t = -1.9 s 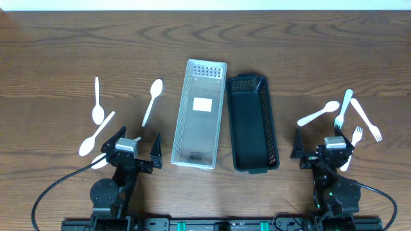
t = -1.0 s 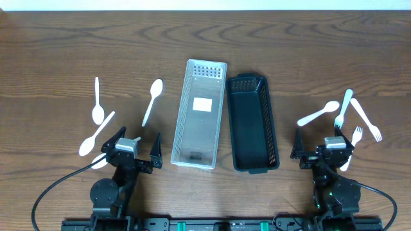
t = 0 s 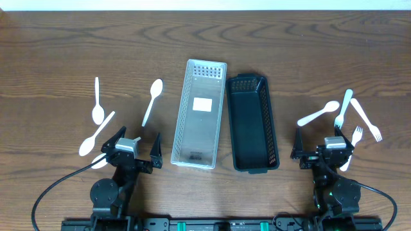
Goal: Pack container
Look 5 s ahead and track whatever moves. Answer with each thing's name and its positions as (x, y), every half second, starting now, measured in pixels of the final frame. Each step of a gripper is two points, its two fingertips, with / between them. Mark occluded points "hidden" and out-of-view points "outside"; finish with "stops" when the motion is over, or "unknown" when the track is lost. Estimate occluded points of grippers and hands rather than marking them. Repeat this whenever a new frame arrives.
robot's left gripper: (126, 127)/(159, 134) (126, 127)/(159, 134) (125, 131)/(156, 135) (116, 116)/(150, 115) (134, 117)/(149, 116) (155, 129)/(159, 129) (170, 137)/(174, 138) (174, 142)/(179, 143) (167, 140)/(177, 142) (147, 110)/(179, 117) (141, 110)/(175, 116)
robot's right gripper: (298, 129)/(334, 127) (297, 129)/(333, 127) (293, 131)/(326, 130) (296, 112)/(331, 113) (298, 118)/(321, 120) (302, 124)/(304, 124) (283, 131)/(284, 131) (271, 133)/(273, 133) (273, 129)/(281, 129) (292, 90)/(318, 95) (320, 84)/(344, 104)

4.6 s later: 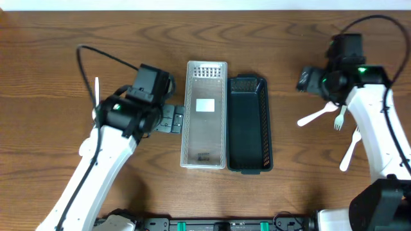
wide-handled white spoon: (319, 113) (319, 113) (319, 113) (319, 113) (319, 113) (318, 112) (317, 111) (317, 111) (305, 98) (266, 117) (248, 129)
robot's left gripper: (144, 109)/(177, 116) (141, 110)/(175, 116) (141, 110)/(175, 116) (141, 110)/(175, 116) (141, 110)/(175, 116) (141, 110)/(175, 116) (141, 110)/(175, 116) (140, 110)/(175, 116) (132, 110)/(167, 115) stops
robot's right gripper: (304, 81)/(334, 92) (317, 88)/(341, 107) (318, 89)/(339, 109) (315, 92)/(337, 111) (315, 93)/(334, 109) (319, 97)/(329, 105) (321, 98)/(328, 103) (321, 98)/(328, 103) (305, 76)/(314, 79) (254, 99)/(264, 99) (239, 112)/(250, 111)

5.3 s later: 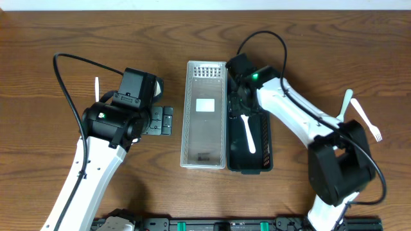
pale mint fork: (344, 110) (344, 110) (344, 110) (344, 110) (344, 110) (341, 109) (332, 97) (308, 83) (257, 89) (255, 100) (253, 111)
robot's right gripper: (234, 110)/(255, 108) (324, 59)/(354, 70) (337, 102)/(362, 114) (328, 106)/(350, 117) (332, 108)/(344, 114) (336, 110)/(340, 112) (337, 111)/(339, 112) (298, 67)/(301, 67) (249, 105)/(251, 106) (238, 115)/(250, 115) (293, 65)/(309, 69)

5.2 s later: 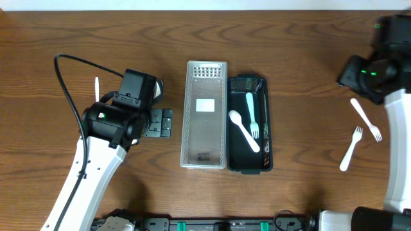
white plastic fork: (351, 148) (351, 148) (351, 148) (351, 148) (350, 148) (348, 146) (341, 145) (310, 115) (266, 114) (245, 127) (241, 131)
robot's right gripper: (345, 77)/(367, 88) (359, 122)/(382, 139) (348, 128)/(368, 145) (348, 125)/(368, 141) (348, 126)/(367, 142) (354, 132)/(361, 137) (354, 132)/(358, 136) (317, 85)/(324, 87) (254, 93)/(260, 93) (236, 114)/(249, 114) (257, 65)/(283, 63)

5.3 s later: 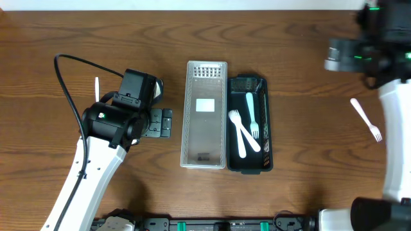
white plastic fork: (367, 120) (367, 120) (367, 120) (367, 120) (367, 120) (371, 117) (373, 116) (372, 116) (373, 115) (370, 103) (334, 60)
robot's right gripper: (340, 57)/(382, 58) (365, 102)/(399, 99) (357, 121)/(387, 119) (369, 129)/(397, 130) (366, 133)/(392, 134) (373, 134)/(385, 135) (372, 133)/(382, 133) (371, 129)/(383, 130) (374, 128)/(380, 129) (369, 120)/(375, 120) (327, 72)/(333, 72)

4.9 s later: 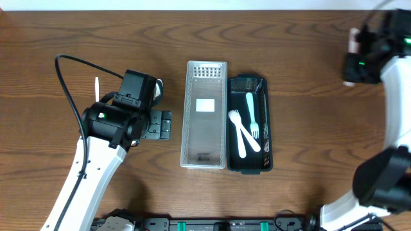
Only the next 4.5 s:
white plastic fork: (351, 57) (264, 69) (246, 122) stops
robot's left gripper: (129, 118)/(164, 123) (129, 118)/(164, 123) (129, 118)/(164, 123) (129, 118)/(164, 123) (124, 80)/(161, 87) (133, 81)/(162, 88) (140, 93)/(166, 101) (141, 97)/(164, 103) (154, 100)/(154, 100) (149, 96)/(150, 96)
robot's right gripper: (345, 73)/(351, 74) (260, 88)/(266, 88) (245, 134)/(250, 134) (229, 117)/(253, 115) (283, 54)/(320, 58) (312, 60)/(349, 70) stops

